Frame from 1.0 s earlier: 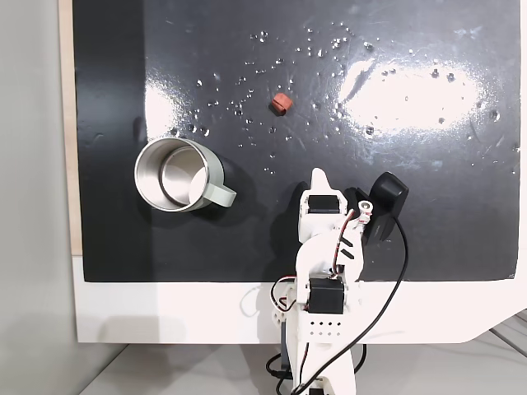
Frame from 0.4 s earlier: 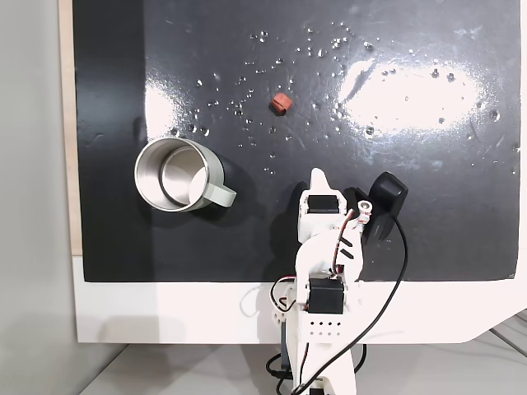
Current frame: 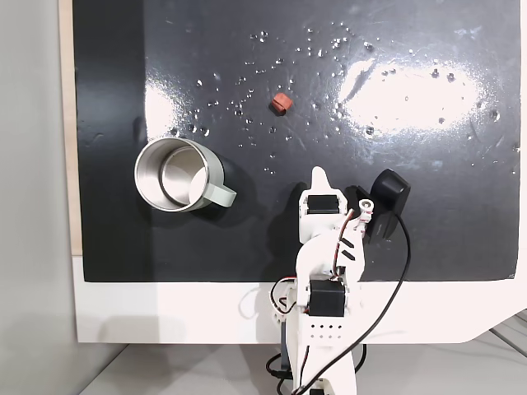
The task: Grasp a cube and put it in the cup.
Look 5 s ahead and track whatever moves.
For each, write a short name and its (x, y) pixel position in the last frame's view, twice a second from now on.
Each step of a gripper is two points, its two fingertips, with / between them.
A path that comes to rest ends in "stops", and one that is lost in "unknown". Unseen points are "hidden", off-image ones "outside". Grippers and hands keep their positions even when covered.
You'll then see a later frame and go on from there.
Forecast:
gripper: (322, 172)/(322, 172) (324, 123)/(324, 123) (322, 88)/(322, 88) (287, 98)/(287, 98) (286, 105)/(286, 105) (286, 116)/(269, 80) (289, 123)/(275, 89) (292, 115)/(279, 83) (292, 116)/(280, 86) (291, 118)/(287, 109) (290, 115)/(287, 107)

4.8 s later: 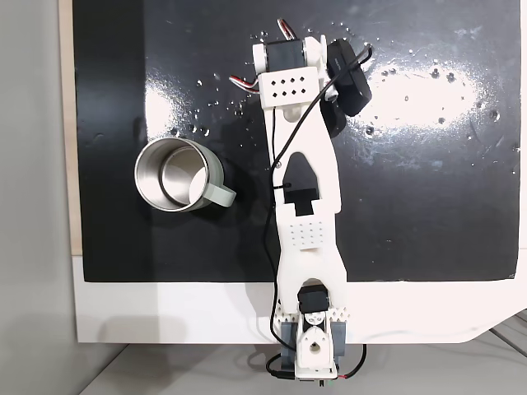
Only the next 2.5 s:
gripper: (291, 118)/(288, 110) (285, 110)/(282, 101) (285, 124)/(280, 113) (239, 141)/(233, 132) (192, 181)/(184, 174) (193, 181)/(171, 162)

